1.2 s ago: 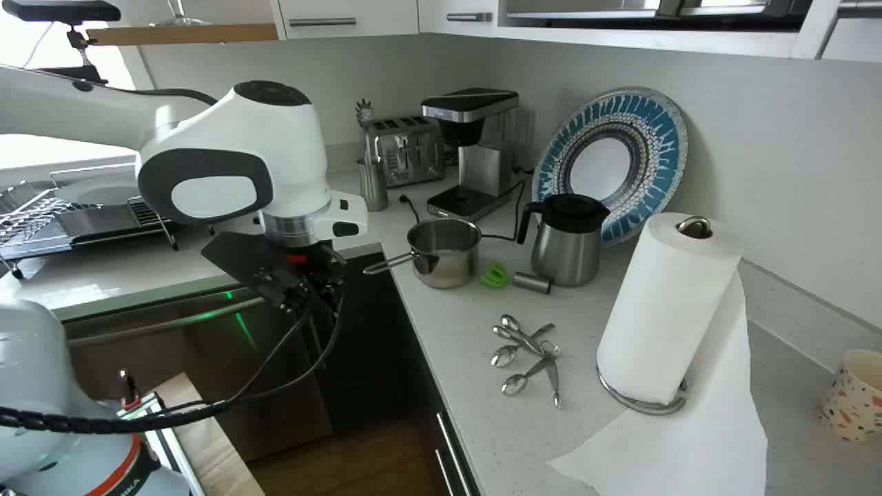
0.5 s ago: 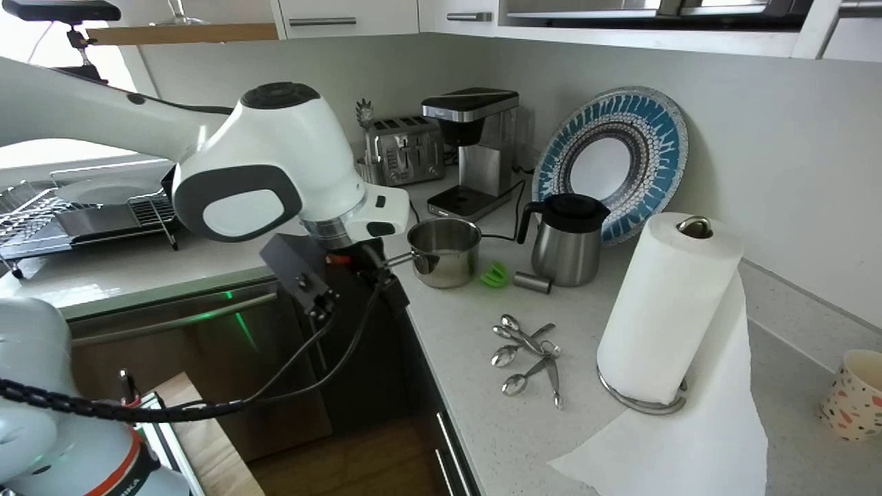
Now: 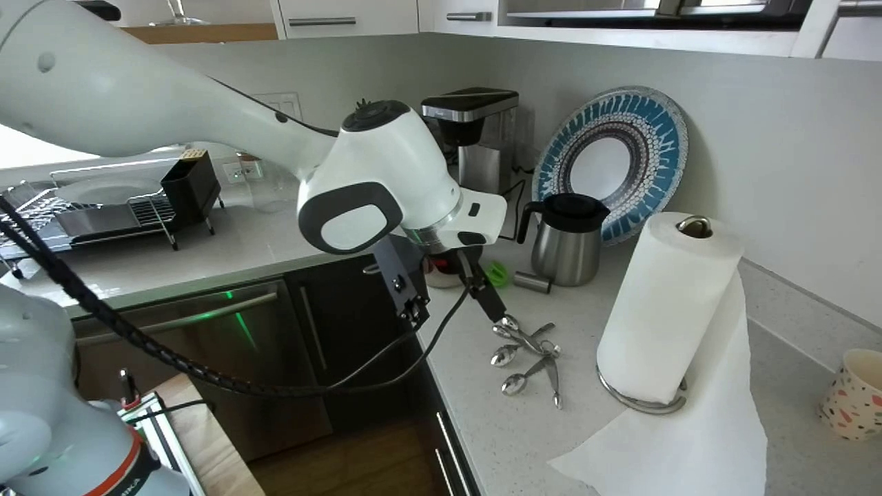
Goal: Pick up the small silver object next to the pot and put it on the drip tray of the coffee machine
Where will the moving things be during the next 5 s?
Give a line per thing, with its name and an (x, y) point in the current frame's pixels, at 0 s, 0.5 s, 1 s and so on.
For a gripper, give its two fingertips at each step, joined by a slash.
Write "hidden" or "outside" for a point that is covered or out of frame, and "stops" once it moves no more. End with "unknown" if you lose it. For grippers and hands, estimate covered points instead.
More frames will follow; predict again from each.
small silver cylinder: (532, 282) (532, 282) (532, 282) (532, 282) (532, 282) (532, 282) (532, 282) (532, 282) (529, 271) (500, 227) (492, 204)
gripper: (497, 318)/(473, 285) (504, 320)/(482, 285) (535, 318)/(529, 281) (518, 293)/(525, 261) (517, 293)/(526, 261) (528, 290)/(537, 259) (518, 294)/(529, 266) (522, 290)/(527, 279) (519, 280)/(523, 269) (485, 237)/(487, 226) (490, 210)/(488, 199)

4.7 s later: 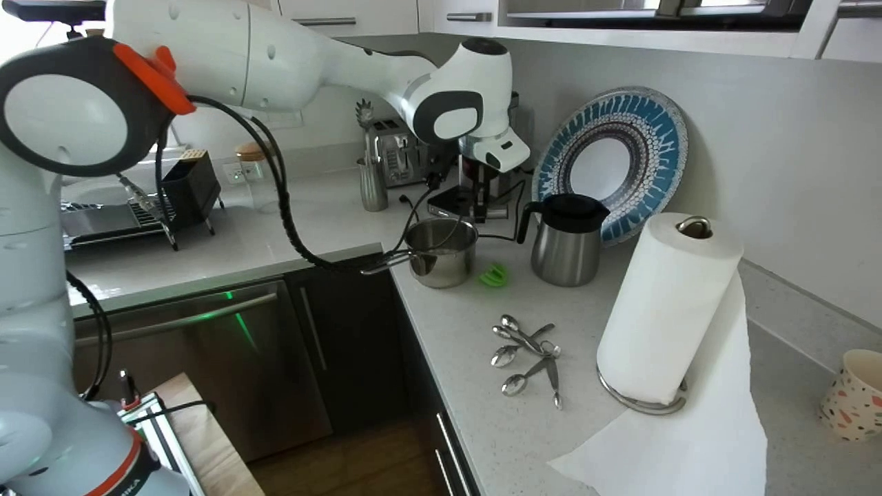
small silver cylinder: (489, 211) (493, 200) (476, 182) (456, 177) (443, 184) (435, 195) (444, 202) (456, 199) stops
gripper: (481, 223)/(481, 213) (491, 211)/(489, 201) (473, 196)/(469, 186) (444, 187)/(437, 179) (439, 193)/(432, 185) (429, 211)/(421, 206) (454, 211)/(445, 210) (462, 202)/(452, 201) (460, 199)/(450, 199) (456, 205)/(445, 204) (464, 202)/(439, 201)

